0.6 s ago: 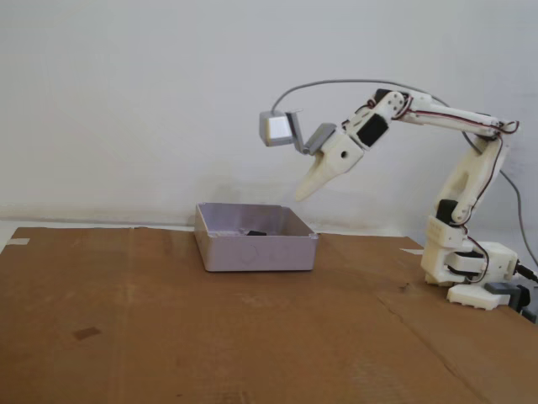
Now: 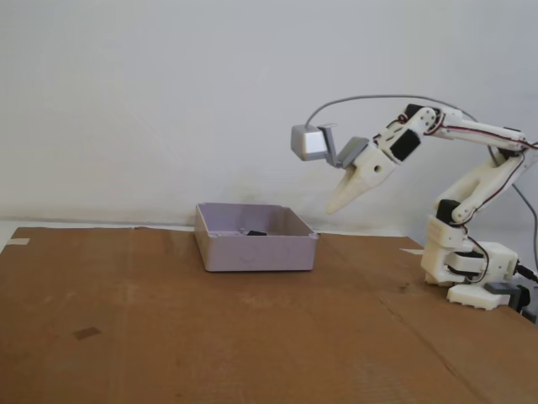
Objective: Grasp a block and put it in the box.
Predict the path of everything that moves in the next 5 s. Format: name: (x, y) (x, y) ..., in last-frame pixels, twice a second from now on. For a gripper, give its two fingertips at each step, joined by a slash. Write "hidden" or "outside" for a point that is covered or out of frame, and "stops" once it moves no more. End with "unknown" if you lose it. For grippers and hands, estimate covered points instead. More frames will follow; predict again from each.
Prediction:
gripper: (321, 207)/(321, 207) (336, 215)/(336, 215) (348, 229)/(348, 229) (352, 249)/(352, 249) (352, 262)/(352, 262) (361, 270)/(361, 270) (375, 281)/(375, 281) stops

